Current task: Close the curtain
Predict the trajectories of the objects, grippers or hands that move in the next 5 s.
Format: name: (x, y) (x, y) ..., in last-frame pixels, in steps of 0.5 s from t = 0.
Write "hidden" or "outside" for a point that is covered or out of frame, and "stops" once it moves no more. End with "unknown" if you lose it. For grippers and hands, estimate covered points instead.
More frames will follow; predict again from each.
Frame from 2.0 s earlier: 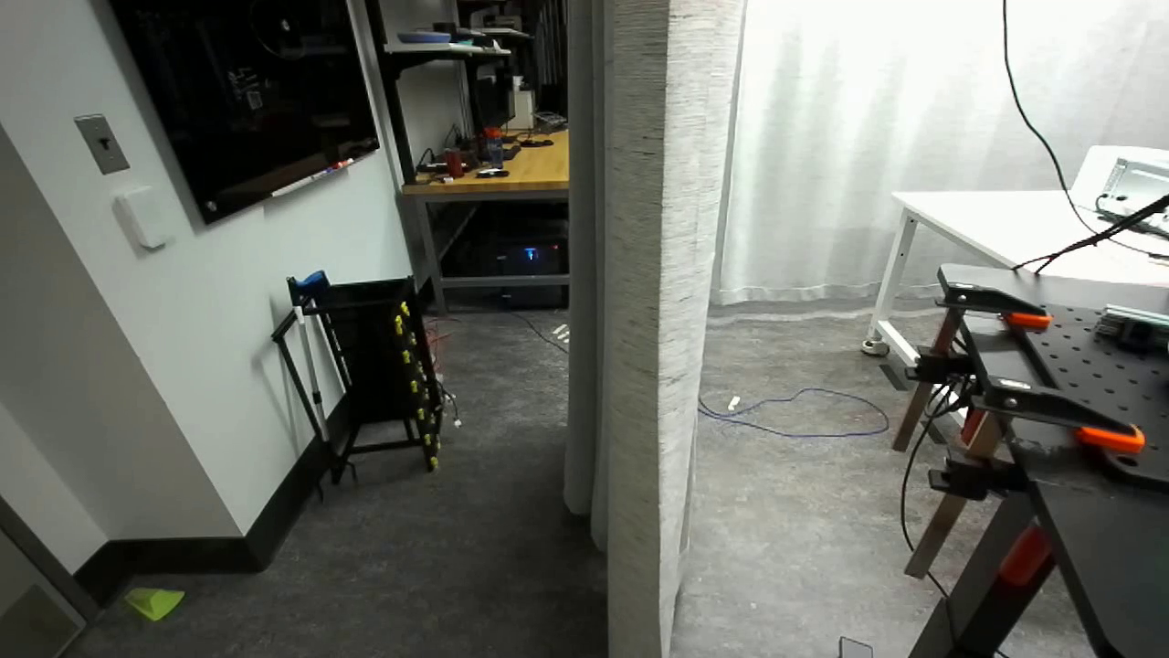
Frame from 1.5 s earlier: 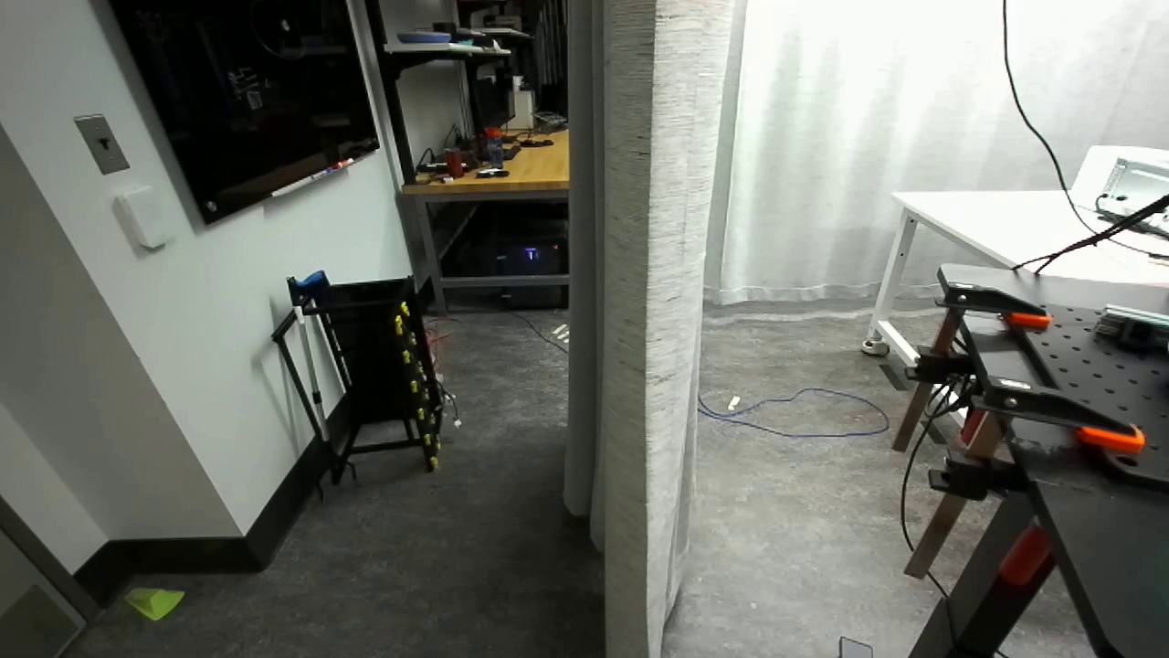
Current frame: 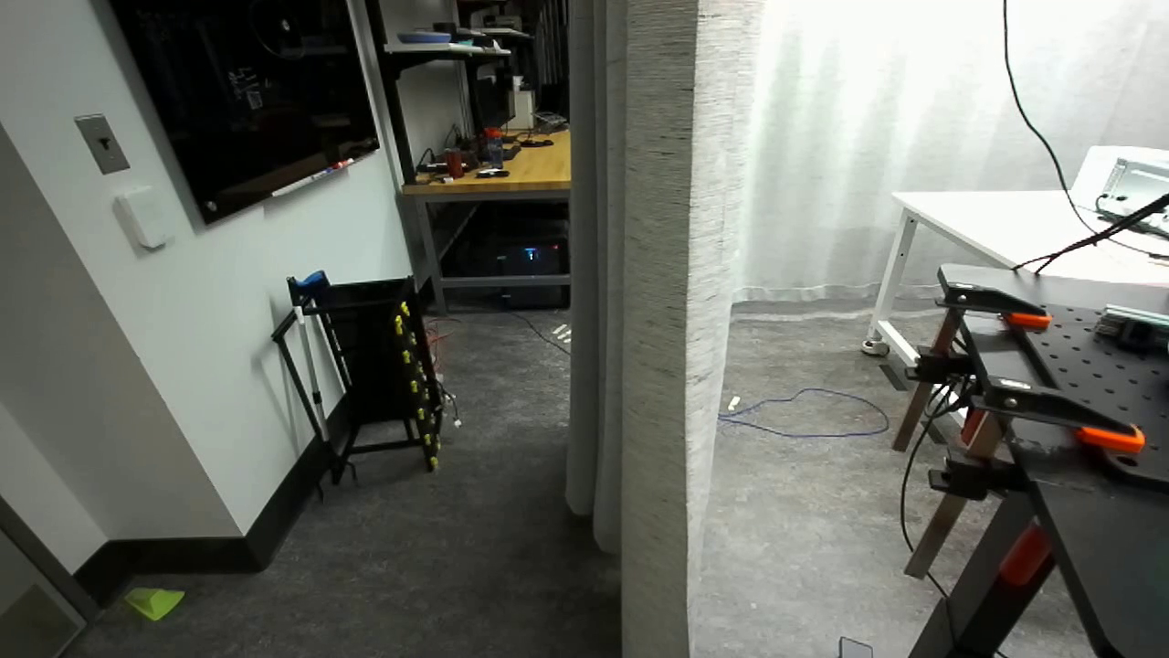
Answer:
grey fabric curtain: (654, 302) (648, 302) (643, 302) (640, 302) (639, 302) (640, 302) (642, 302) (643, 303) (640, 306) (612, 314) (547, 306)

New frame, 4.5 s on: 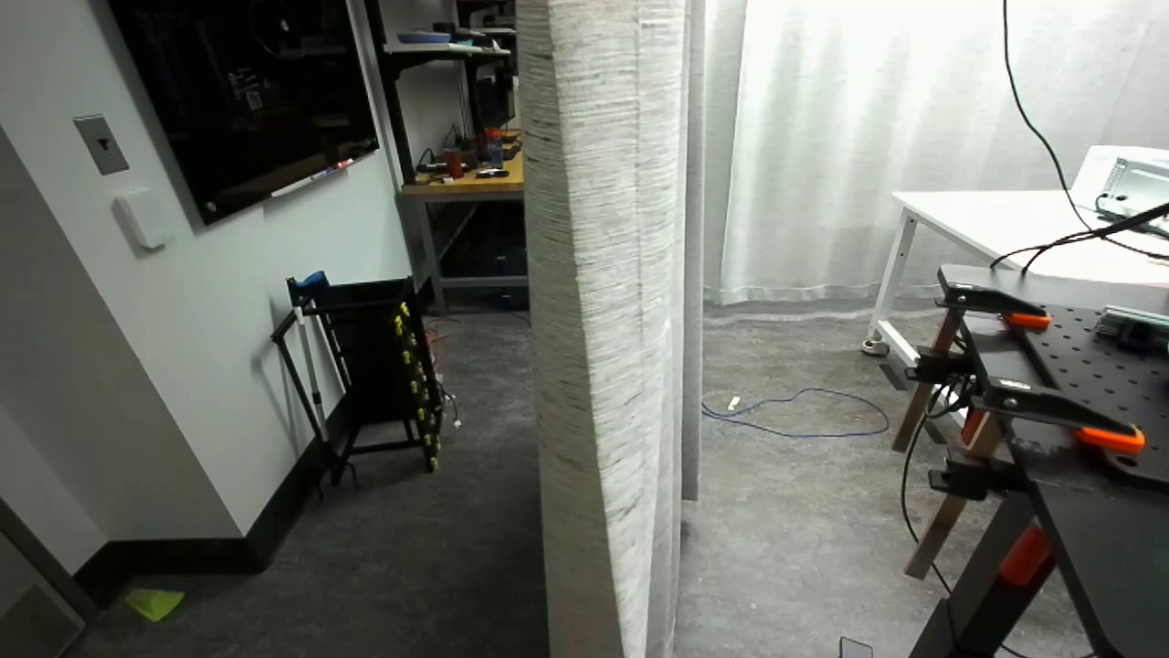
grey fabric curtain: (616, 314) (552, 307) (475, 298) (479, 298) (497, 298) (497, 298) (497, 298) (512, 298) (526, 298) (523, 301) (533, 302)

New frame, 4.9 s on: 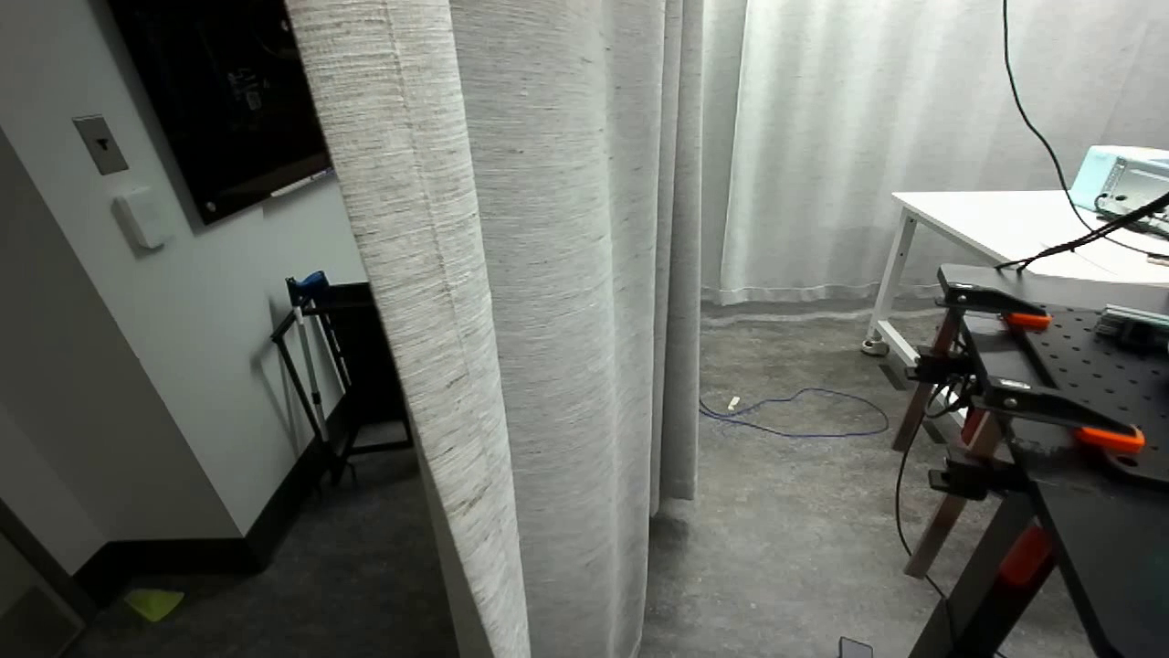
grey fabric curtain: (533, 302) (524, 301) (471, 298) (455, 298) (438, 298) (431, 298) stops

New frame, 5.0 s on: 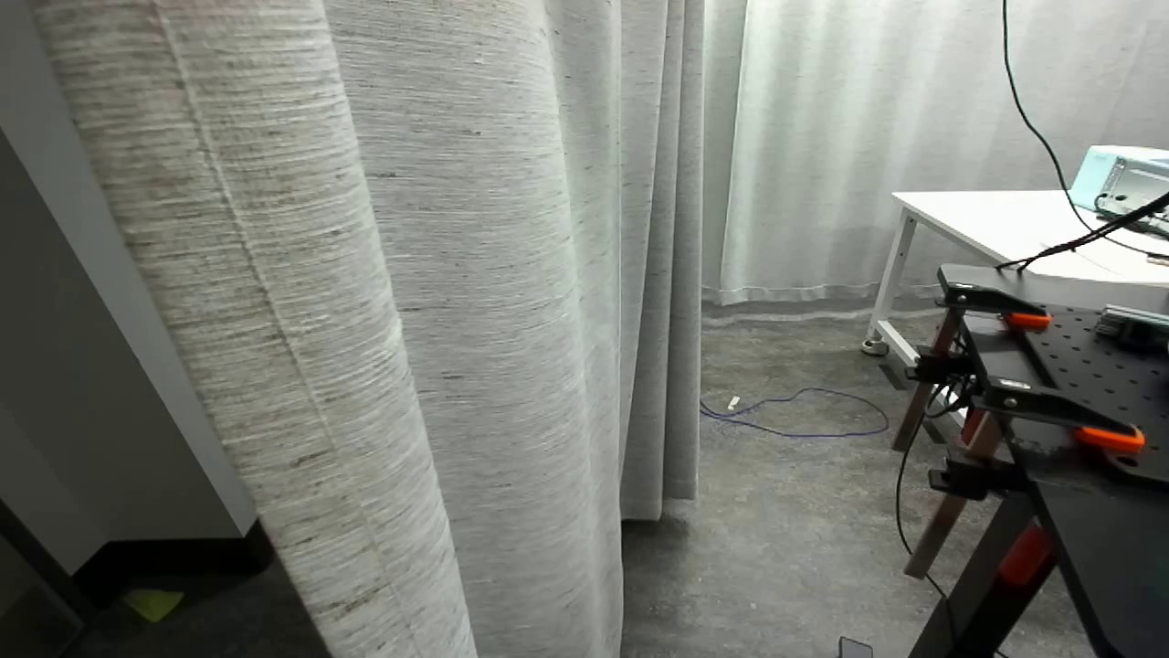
grey fabric curtain: (424, 298) (430, 298) (427, 298) (433, 298) (437, 298) (439, 298) (440, 298) (439, 298) (441, 298) (435, 300) (393, 309)

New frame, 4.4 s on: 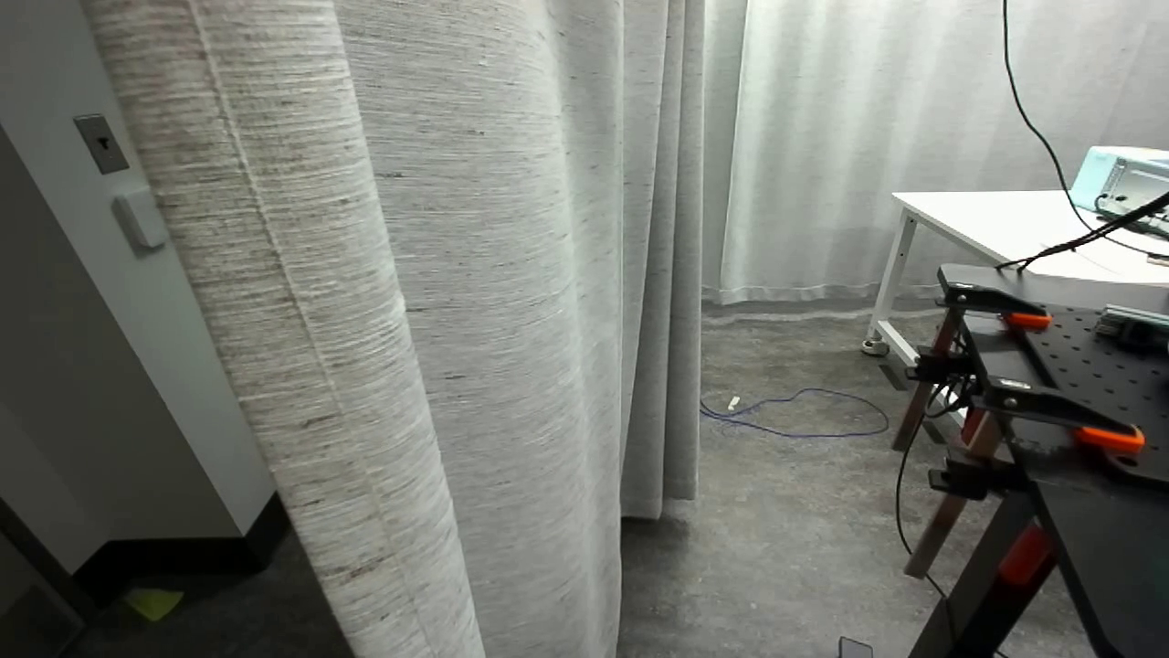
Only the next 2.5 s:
grey fabric curtain: (444, 298) (401, 307) (359, 316) (339, 320) stops

